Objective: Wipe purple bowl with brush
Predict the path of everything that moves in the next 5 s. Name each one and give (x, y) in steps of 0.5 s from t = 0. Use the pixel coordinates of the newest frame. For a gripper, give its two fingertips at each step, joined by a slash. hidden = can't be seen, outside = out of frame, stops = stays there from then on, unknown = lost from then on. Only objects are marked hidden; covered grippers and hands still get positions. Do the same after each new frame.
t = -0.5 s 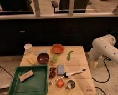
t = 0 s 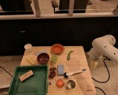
robot's right gripper: (91, 70)/(88, 56) (91, 70)/(88, 56) (91, 70)/(88, 56) (88, 73)/(84, 59) (87, 75)/(82, 61) (83, 77)/(78, 63) (81, 79)/(76, 65) (80, 80)/(76, 66) (79, 81)/(74, 67) (78, 82)/(74, 68) (77, 82)/(73, 69)

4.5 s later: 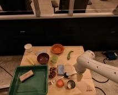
robot's right gripper: (78, 82)/(74, 68) (77, 82)/(73, 69) (77, 83)/(73, 69) (77, 83)/(73, 70) (77, 83)/(74, 70) (78, 83)/(75, 70) stops

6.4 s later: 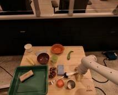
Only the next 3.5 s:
white dish brush with black bristles: (74, 73) (73, 72) (72, 71) (71, 70) (70, 69) (69, 68) (68, 67) (67, 65)
robot's right gripper: (77, 78)/(76, 74) (77, 77)/(77, 76) (77, 75)/(77, 74) (78, 73)/(78, 72) (78, 72)/(78, 70) (74, 70)/(73, 69) (72, 69)/(71, 68) (69, 67)/(69, 66)

